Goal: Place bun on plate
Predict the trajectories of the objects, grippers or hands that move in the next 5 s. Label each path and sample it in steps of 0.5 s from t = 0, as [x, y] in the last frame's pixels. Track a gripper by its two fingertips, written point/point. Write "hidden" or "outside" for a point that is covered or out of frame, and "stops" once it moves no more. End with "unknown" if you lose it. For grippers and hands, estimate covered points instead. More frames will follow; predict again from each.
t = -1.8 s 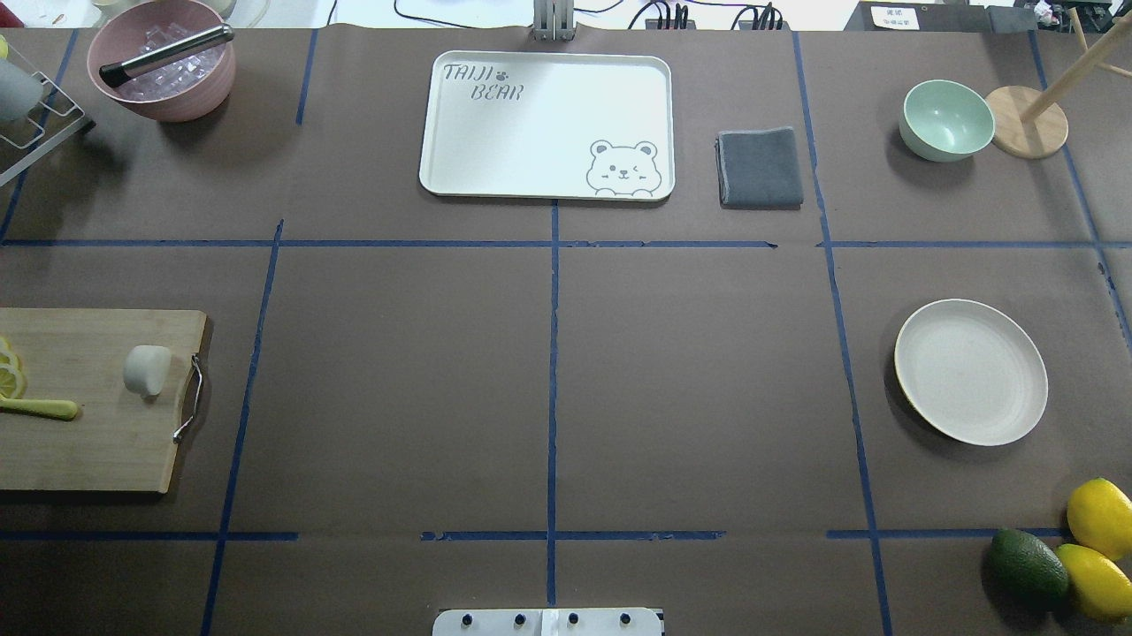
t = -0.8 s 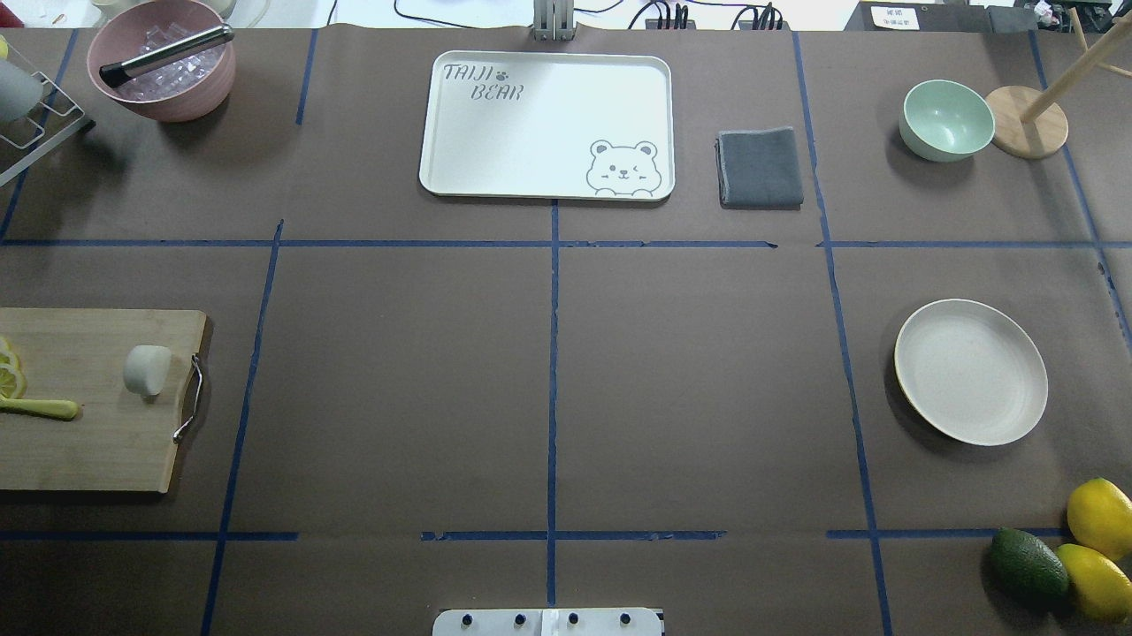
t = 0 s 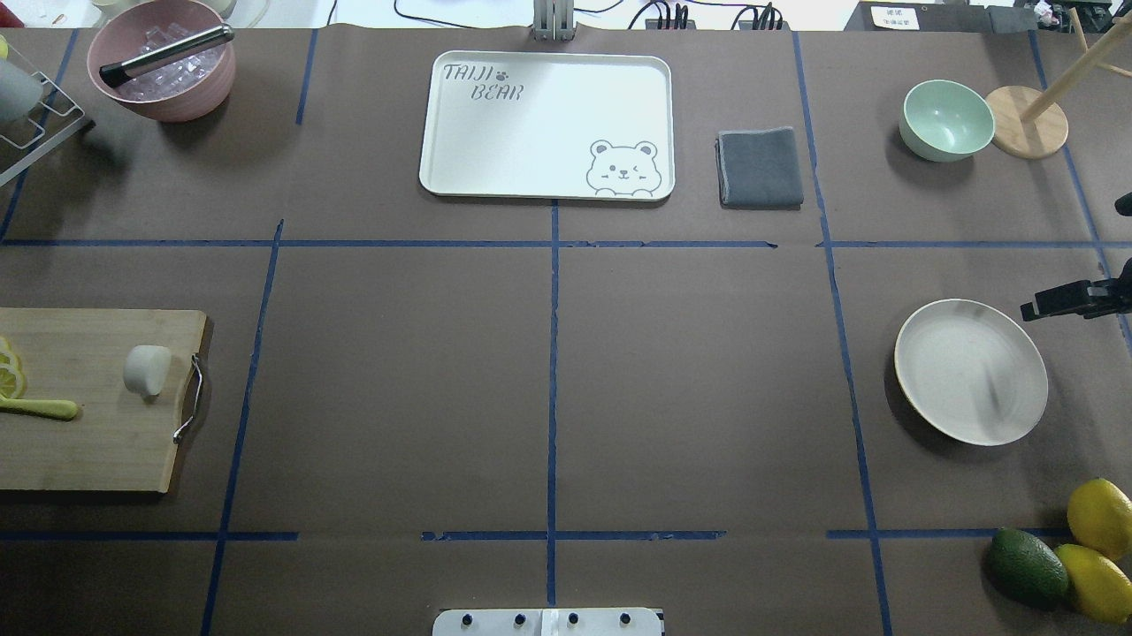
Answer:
round white plate: [971, 371] [971, 371] [965, 374] [945, 372] [877, 330] [739, 295] [647, 310] [573, 339] [540, 352] stops
robot's right gripper: [1011, 327]/[1065, 325] [1015, 360]/[1062, 357] [1019, 366]/[1038, 365] [1019, 362]/[1021, 362] [946, 321]/[948, 321] [780, 288]/[783, 289] [649, 321]/[652, 321] [614, 350]/[617, 351] [613, 340]/[635, 344] [682, 255]/[745, 267] [853, 222]/[921, 220]

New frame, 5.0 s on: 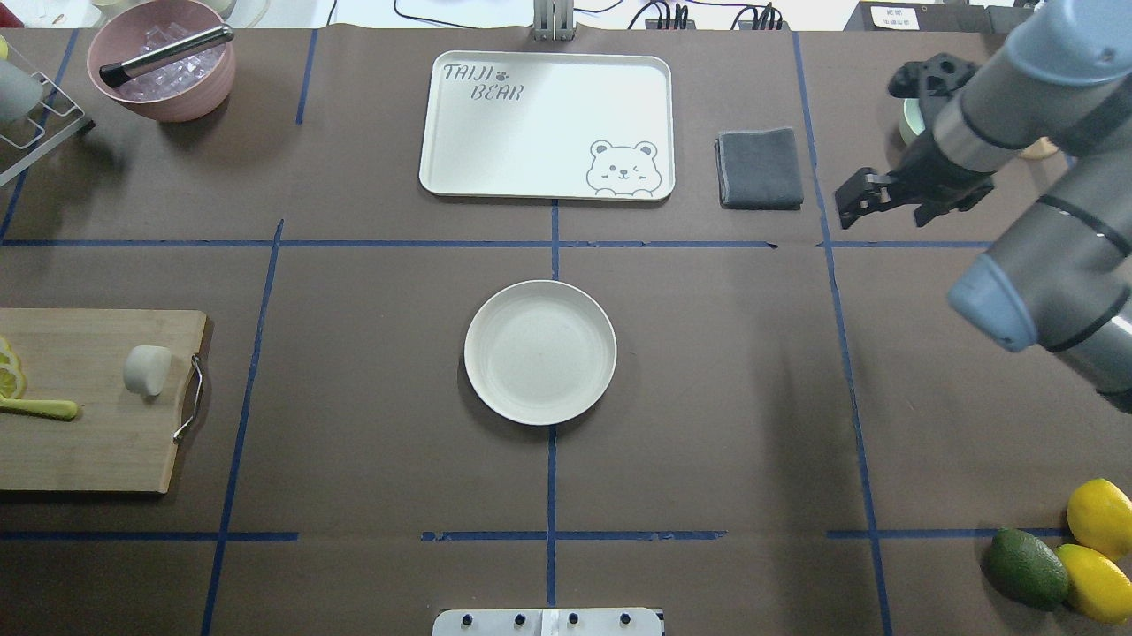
white bun: [147, 369] [147, 369] [147, 369] [147, 369] [147, 369] [147, 369] [147, 369] [144, 371] [145, 371] [171, 358] [378, 331]
robot's left gripper: outside outside outside outside outside [38, 286]/[104, 295] [105, 334]/[169, 344] [124, 355]/[166, 362] [137, 356]/[163, 360] [190, 327]/[216, 331] [362, 309]/[389, 309]
robot's right gripper: [836, 223]/[904, 221] [1076, 223]/outside outside outside outside outside stops

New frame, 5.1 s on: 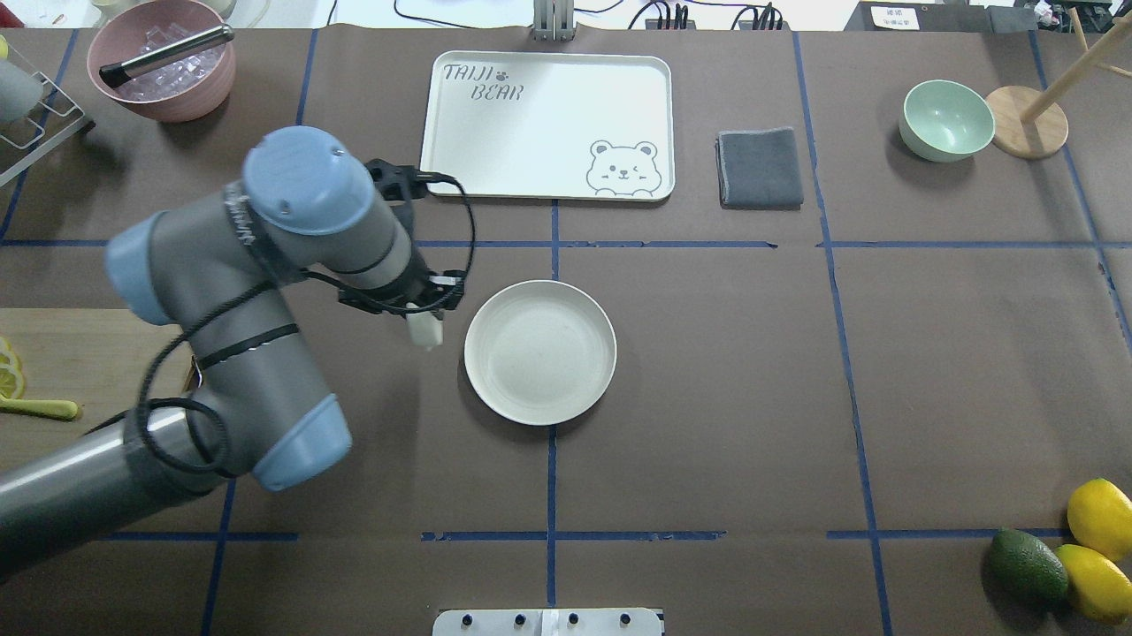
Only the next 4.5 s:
white bun: [424, 325] [530, 341] [540, 352] stops
robot's left gripper: [402, 311]/[429, 310] [523, 331]/[550, 328] [520, 344]/[559, 341] [496, 328]/[562, 324] [288, 272]/[358, 286] outside/[31, 237] outside outside outside outside

